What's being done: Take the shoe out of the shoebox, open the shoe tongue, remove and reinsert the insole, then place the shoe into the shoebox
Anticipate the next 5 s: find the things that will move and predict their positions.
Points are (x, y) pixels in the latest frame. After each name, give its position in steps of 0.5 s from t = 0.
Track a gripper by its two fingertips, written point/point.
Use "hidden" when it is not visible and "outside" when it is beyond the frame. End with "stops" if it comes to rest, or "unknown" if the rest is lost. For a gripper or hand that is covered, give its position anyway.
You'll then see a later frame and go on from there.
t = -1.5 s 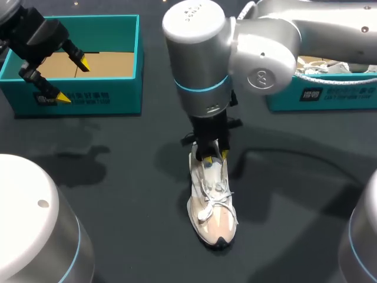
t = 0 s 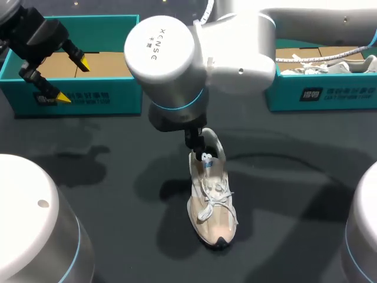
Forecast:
beige laced sneaker: (212, 189) (212, 189) (212, 189) (212, 189) (213, 189) (216, 190) (219, 190) (224, 177) (238, 157) (239, 155) (282, 117)
robot's right gripper: (201, 148)/(198, 116) (205, 147)/(201, 117) (209, 145)/(204, 121) (207, 145)/(202, 127) (206, 148)/(203, 134) (206, 150)/(203, 138) (205, 148)/(203, 143) (214, 133)/(213, 127) (230, 110)/(229, 104) (233, 107)/(232, 101) (266, 69)/(265, 63)

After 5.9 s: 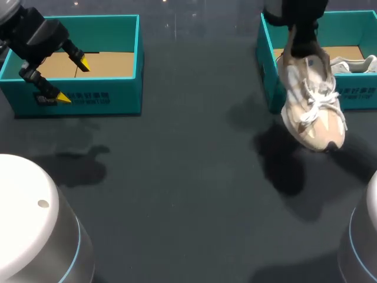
beige laced sneaker: (312, 91) (339, 52) (346, 42) (363, 22) (371, 12) (373, 10) (371, 15) (362, 17) (346, 13) (338, 11) (332, 9)
robot's right gripper: (293, 49)/(291, 44) (324, 13)/(322, 7) (332, 4)/outside outside outside outside outside outside outside outside outside

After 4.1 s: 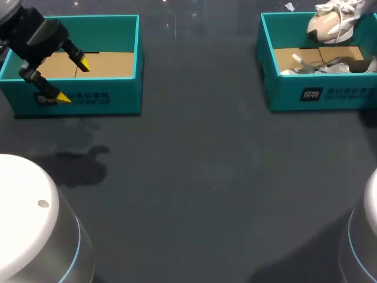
beige laced sneaker: (343, 12) (337, 11) (331, 9) (330, 15) (328, 22) (325, 25) (322, 30) (321, 35) (320, 40) (318, 43) (318, 46)
robot's right gripper: outside outside outside outside outside (372, 15)/outside (365, 23)/(371, 21) (363, 29)/(369, 27) (362, 34)/(367, 33) (358, 39)/(363, 38) (357, 43)/(362, 42)

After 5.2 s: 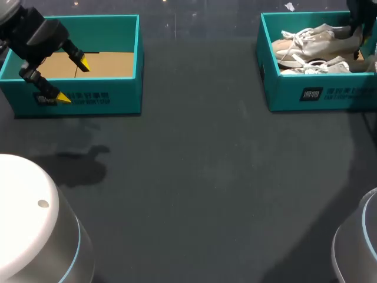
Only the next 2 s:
robot's right gripper: (356, 44)/(362, 43) (355, 45)/(362, 44) (353, 46)/(363, 44) (345, 42)/(367, 37) (344, 28)/(371, 23)

